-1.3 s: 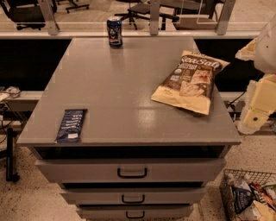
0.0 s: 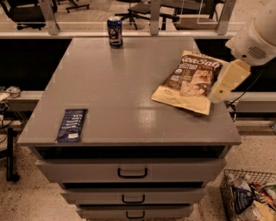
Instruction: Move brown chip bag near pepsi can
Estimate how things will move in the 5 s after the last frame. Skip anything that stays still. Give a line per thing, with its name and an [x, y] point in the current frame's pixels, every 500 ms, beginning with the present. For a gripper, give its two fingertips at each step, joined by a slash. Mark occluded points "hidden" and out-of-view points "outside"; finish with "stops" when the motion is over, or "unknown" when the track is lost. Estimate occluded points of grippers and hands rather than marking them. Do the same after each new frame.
brown chip bag: [191, 82] [191, 82] [191, 82] [190, 82] [188, 80] [191, 74] [194, 67] [196, 60] [179, 53] [158, 50] [141, 48]
robot gripper: [213, 100]/[219, 70] [202, 97]/[209, 70] [190, 93]/[199, 71] [184, 89]/[193, 72] [188, 81]/[192, 75] [196, 69]/[198, 64] [200, 59]/[201, 56] [202, 51]/[203, 48] [185, 46]/[186, 42] [163, 42]/[165, 39] [147, 40]/[149, 37]

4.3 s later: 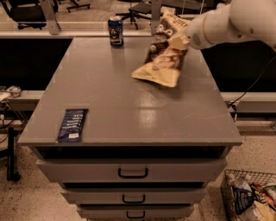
brown chip bag: [164, 51] [147, 49] [137, 46] [132, 44] [129, 44] stops
robot gripper: [169, 43]/[170, 40] [153, 41]/[154, 37] [143, 38]/[144, 35] [137, 36]/[138, 33] [135, 35]/[136, 32] [134, 35]/[135, 32] [127, 38]/[132, 30] [121, 41]/[129, 28] [130, 35]/[137, 25] [148, 32]/[153, 25] [176, 39]/[180, 31]

